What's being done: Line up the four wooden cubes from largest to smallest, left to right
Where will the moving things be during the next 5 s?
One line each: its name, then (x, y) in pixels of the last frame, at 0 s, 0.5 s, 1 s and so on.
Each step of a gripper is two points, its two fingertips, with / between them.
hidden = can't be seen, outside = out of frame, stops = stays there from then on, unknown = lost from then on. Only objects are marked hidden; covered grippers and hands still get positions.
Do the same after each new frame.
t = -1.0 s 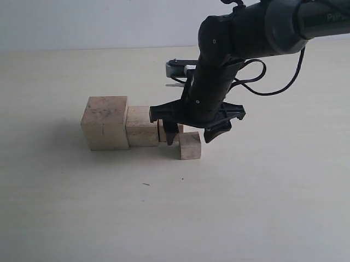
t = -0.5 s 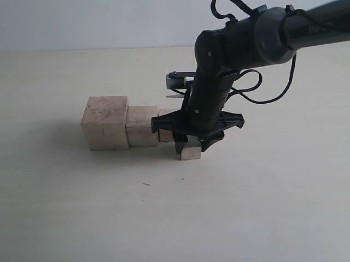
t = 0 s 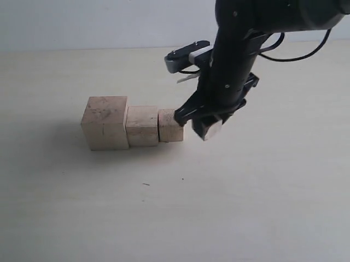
smallest wooden cube: (208, 128) (229, 108) (204, 116) (195, 122) (195, 126) (195, 126) (193, 126) (191, 125) (186, 126) stops
robot's right gripper: (198, 133)/(218, 122) (231, 118)/(237, 101) (206, 129)/(211, 113) (198, 132)/(202, 115) (196, 135)/(201, 115) (199, 110)/(208, 90) (217, 133)/(224, 123) (204, 128)/(212, 119) (198, 128)/(206, 119) (213, 94)/(214, 93) (247, 53)/(247, 53)

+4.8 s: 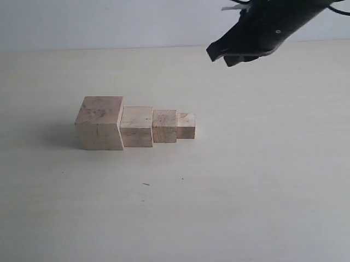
robot's right gripper: (228, 62)/(228, 62) (298, 11)/(299, 11) outside outside outside outside outside outside stops

